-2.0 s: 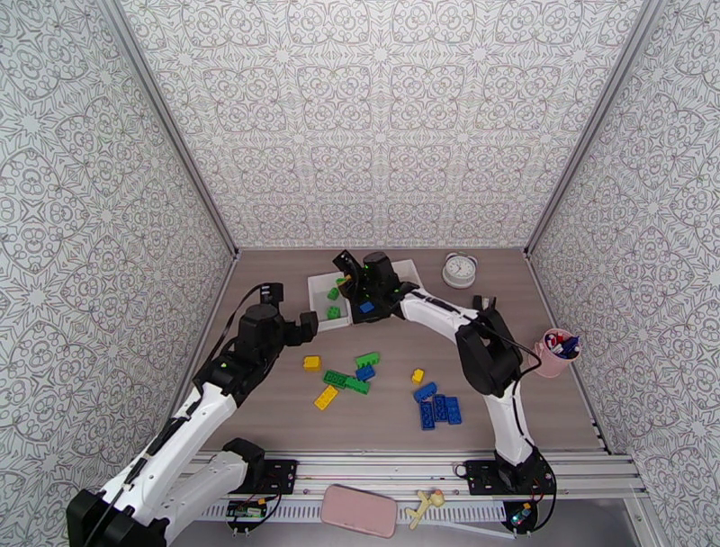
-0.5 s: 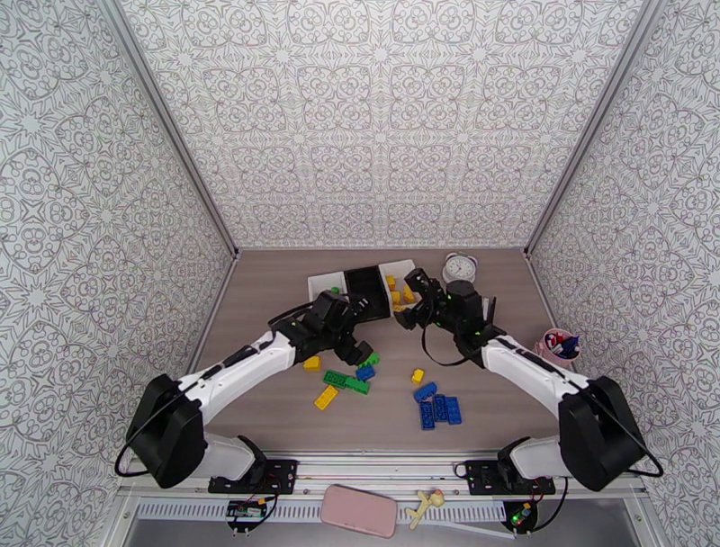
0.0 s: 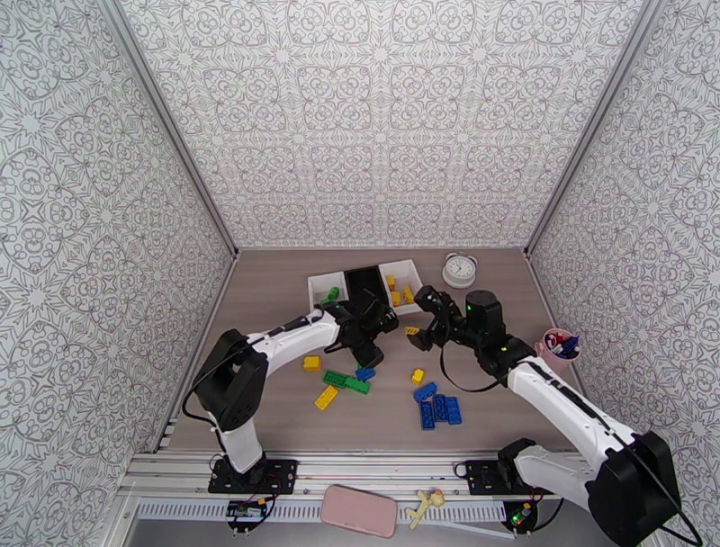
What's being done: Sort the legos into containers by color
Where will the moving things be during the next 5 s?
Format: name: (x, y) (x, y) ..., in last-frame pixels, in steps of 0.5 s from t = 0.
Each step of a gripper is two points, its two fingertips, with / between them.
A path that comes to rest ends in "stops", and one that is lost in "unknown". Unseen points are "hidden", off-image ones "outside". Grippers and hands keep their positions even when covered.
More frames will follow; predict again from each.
green lego brick: (367, 359) (367, 359) (367, 359) hidden (335, 303) (323, 280) (330, 306) stops
left gripper: (378, 361)/(362, 343) (374, 364)/(364, 351) (372, 359)/(365, 349) (370, 347)/(363, 337) (343, 312)/(334, 301) (331, 286)/(318, 280) (342, 287)/(317, 282) (349, 293)/(318, 283) (359, 317)/(333, 289) (367, 364)/(349, 324) (366, 374)/(348, 335)
right gripper: (405, 330)/(436, 298) (406, 338)/(436, 305) (403, 338)/(432, 305) (398, 338)/(425, 303) (372, 333)/(398, 298) (353, 326)/(378, 293) (354, 322)/(381, 290) (368, 316)/(400, 285) (389, 330)/(426, 305) (400, 368)/(432, 350) (403, 396)/(430, 377)

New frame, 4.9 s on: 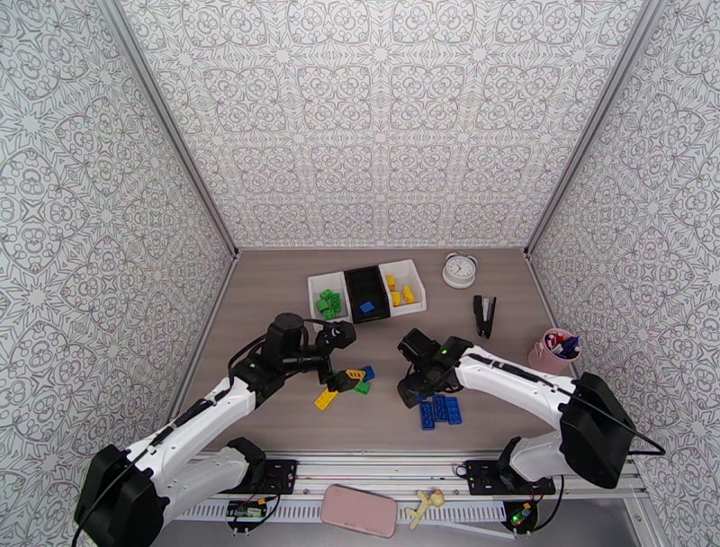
narrow blue lego brick: (425, 392) hidden hidden hidden hidden hidden (369, 287) stops
long blue lego brick: (440, 407) (440, 407) (440, 407) (440, 407) (440, 407) (440, 407) (440, 407) (440, 407) (440, 406) (440, 405) (439, 392)
left gripper: (366, 374)/(348, 334) (366, 375)/(348, 335) (365, 375)/(348, 335) (362, 371)/(345, 331) (358, 369)/(338, 330) (356, 366)/(335, 329) (358, 371)/(339, 332) (361, 380)/(345, 338) (361, 387)/(349, 343) stops
right gripper: (403, 393)/(430, 375) (406, 406)/(431, 385) (413, 401)/(429, 386) (409, 376)/(420, 367) (379, 323)/(391, 314) (358, 296)/(376, 287) (366, 299)/(390, 288) (383, 325)/(409, 314) (400, 361)/(426, 354) (416, 396)/(442, 394) (419, 379)/(445, 381)

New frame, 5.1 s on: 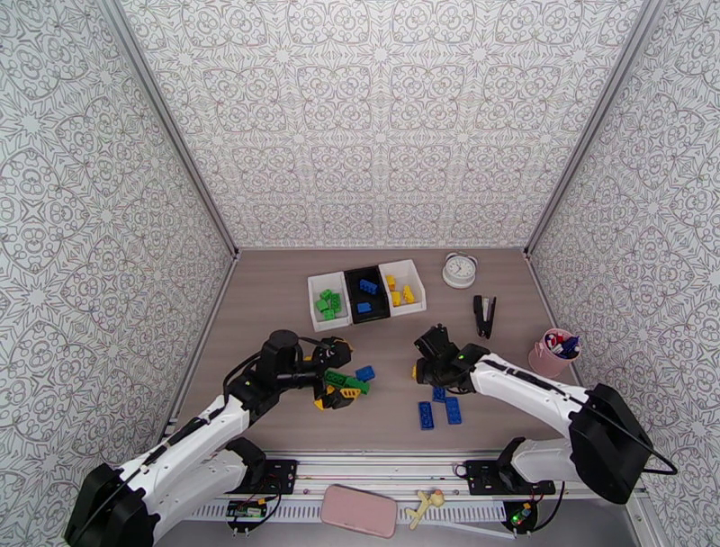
long blue lego brick: (439, 389) (438, 389) (435, 385) (429, 366) hidden hidden (359, 288) stops
left gripper: (360, 392)/(352, 347) (359, 391)/(351, 347) (359, 390)/(351, 346) (358, 387)/(350, 343) (355, 381)/(343, 338) (353, 375)/(336, 333) (350, 375)/(333, 332) (354, 383)/(344, 338) (358, 389)/(350, 345) stops
right gripper: (420, 376)/(446, 378) (425, 387)/(447, 387) (427, 385)/(443, 384) (415, 359)/(431, 358) (387, 328)/(403, 326) (359, 297)/(376, 294) (354, 291)/(378, 288) (386, 326)/(413, 322) (404, 378)/(432, 374) (408, 408)/(435, 404) (420, 411)/(436, 408)

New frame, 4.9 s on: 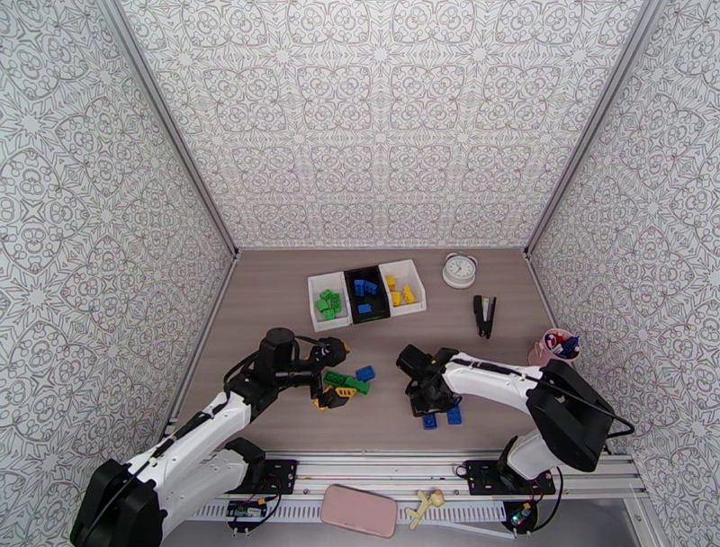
long blue lego brick: (429, 415) (429, 405) hidden hidden hidden hidden hidden (366, 299) stops
left gripper: (357, 391)/(349, 347) (356, 388)/(346, 345) (359, 377)/(341, 334) (359, 370)/(330, 332) (354, 367)/(317, 334) (344, 361)/(310, 338) (334, 354)/(302, 341) (325, 350)/(297, 346) (323, 357)/(300, 354) (321, 362)/(303, 360) (326, 355)/(310, 352)
right gripper: (420, 413)/(436, 411) (416, 392)/(433, 390) (397, 340)/(413, 338) (370, 295)/(386, 293) (356, 289)/(375, 287) (357, 292)/(381, 283) (359, 295)/(387, 278) (360, 299)/(393, 276) (362, 308)/(394, 280) (363, 316)/(395, 284) (366, 319)/(398, 288)

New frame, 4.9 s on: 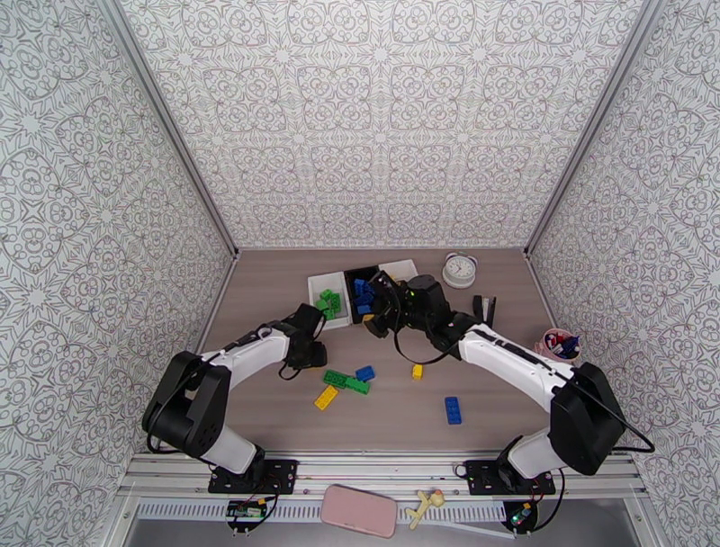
square yellow lego brick: (312, 361) hidden hidden hidden hidden (402, 279) stops
left gripper: (319, 361)/(304, 359) (352, 329)/(336, 326) (384, 297)/(369, 293) (407, 276)/(390, 272) (413, 273)/(388, 267) (392, 275)/(362, 268) (362, 277)/(331, 271) (345, 272)/(315, 265) (339, 270)/(308, 262) (338, 270)/(308, 262) (331, 268)/(300, 261)
right gripper: (363, 319)/(395, 287) (376, 322)/(413, 290) (389, 325)/(430, 293) (399, 325)/(445, 294) (399, 325)/(445, 293) (379, 346)/(409, 307) (354, 376)/(365, 333) (343, 392)/(348, 352) (338, 397)/(340, 361) (337, 396)/(339, 361) (333, 394)/(337, 363)

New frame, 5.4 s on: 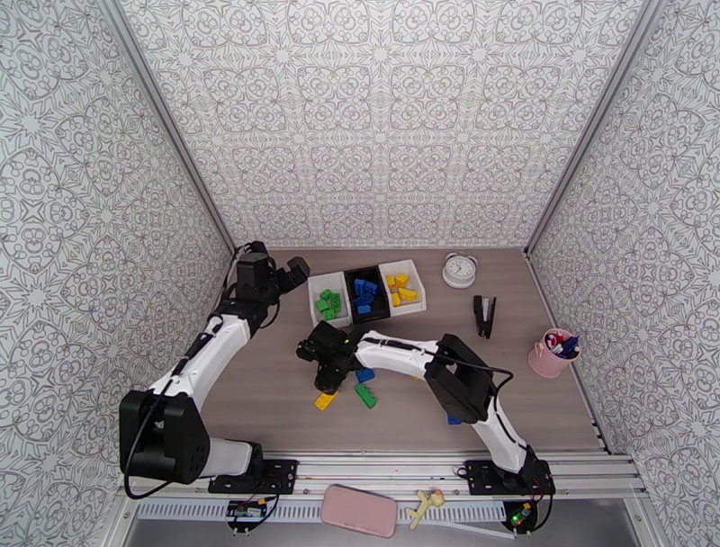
left gripper: (305, 262)/(273, 259) (303, 267)/(271, 263) (300, 277)/(269, 273) (302, 290)/(270, 287) (304, 303)/(272, 300) (311, 321)/(279, 317) (340, 356)/(310, 351) (349, 384)/(318, 377) (343, 398)/(316, 390) (338, 397)/(317, 391) (339, 387)/(324, 382)
right gripper: (324, 387)/(332, 370) (325, 382)/(332, 367) (334, 360)/(341, 347) (330, 339)/(340, 324) (325, 318)/(339, 301) (326, 301)/(345, 282) (349, 305)/(377, 280) (360, 306)/(393, 279) (364, 306)/(396, 278) (367, 305)/(400, 277) (373, 305)/(406, 277)

